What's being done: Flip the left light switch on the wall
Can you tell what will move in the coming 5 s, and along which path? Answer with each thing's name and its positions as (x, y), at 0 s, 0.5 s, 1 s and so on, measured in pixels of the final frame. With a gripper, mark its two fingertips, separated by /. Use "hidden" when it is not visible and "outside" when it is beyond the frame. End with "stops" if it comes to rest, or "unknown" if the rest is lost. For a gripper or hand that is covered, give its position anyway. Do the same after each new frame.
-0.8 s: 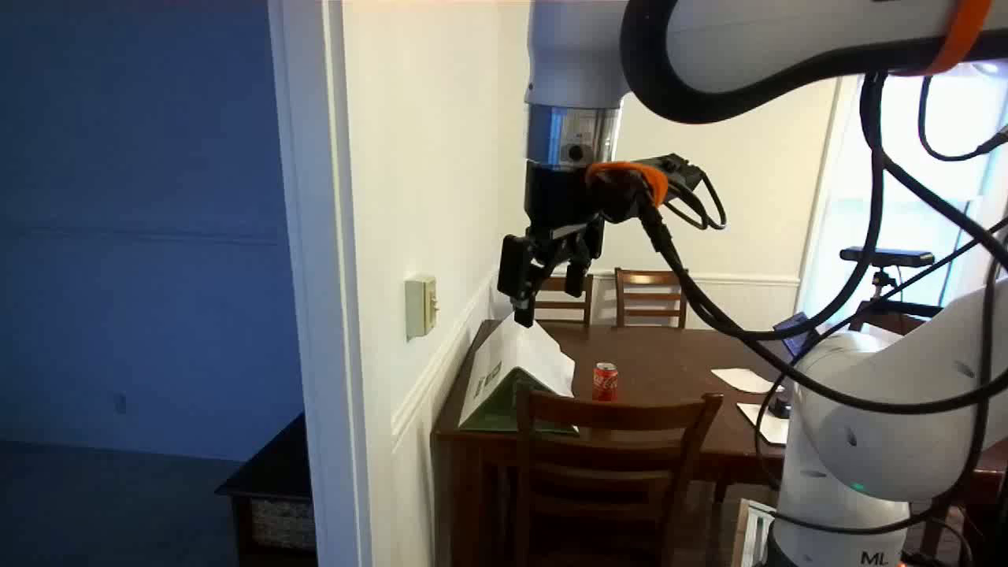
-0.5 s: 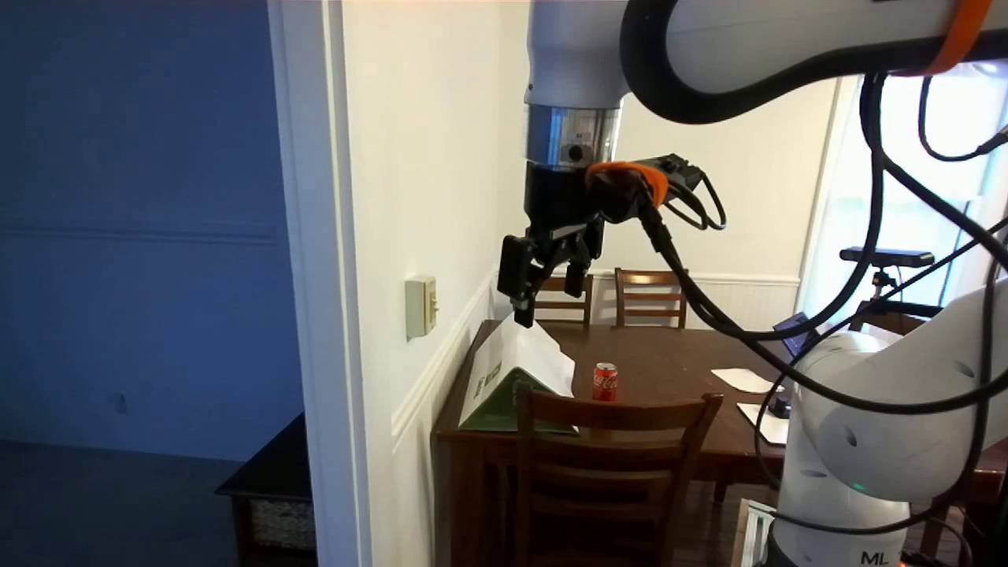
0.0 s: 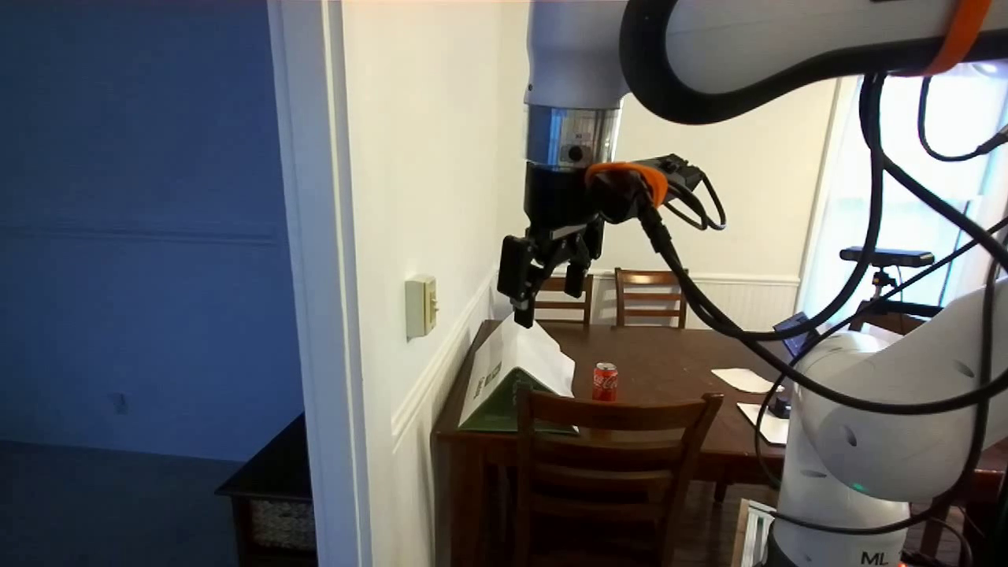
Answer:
gripper: (570, 292)/(524, 319) (572, 281)/(527, 306) (568, 249)/(532, 268) (556, 219)/(526, 229) (547, 230)/(526, 240) (533, 239)/(517, 245) (527, 240)/(514, 245) (512, 256)/(507, 263) (483, 268)/(481, 271) (464, 279)/(464, 280) (449, 290)/(449, 291)

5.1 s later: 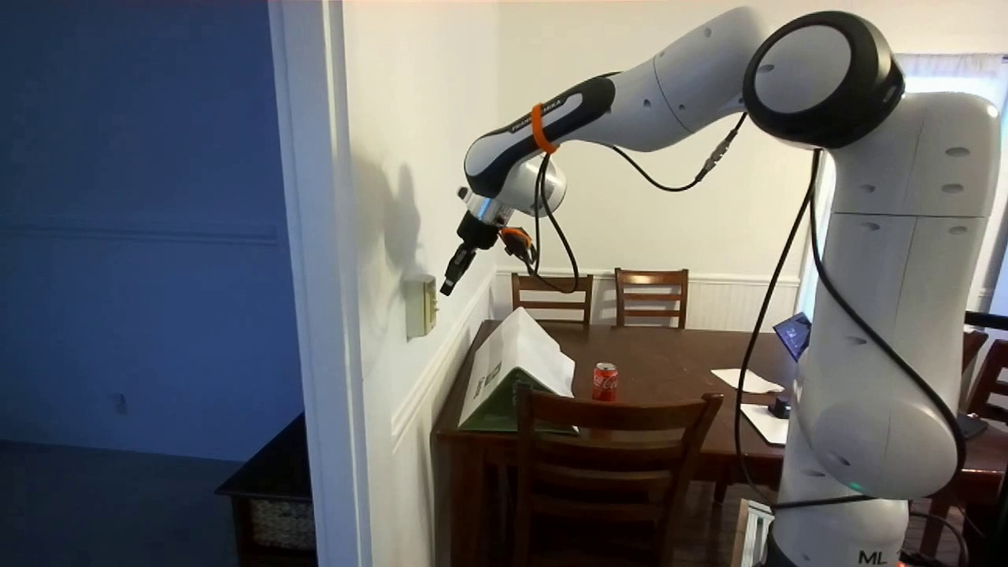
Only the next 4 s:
gripper: (445, 292)/(445, 292) (439, 293)/(439, 294) (438, 299)/(438, 299) (438, 303)/(438, 303) (438, 309)/(438, 309) (438, 308)/(438, 308) (459, 291)/(459, 291) (500, 266)/(492, 267) (543, 228)/(518, 227)

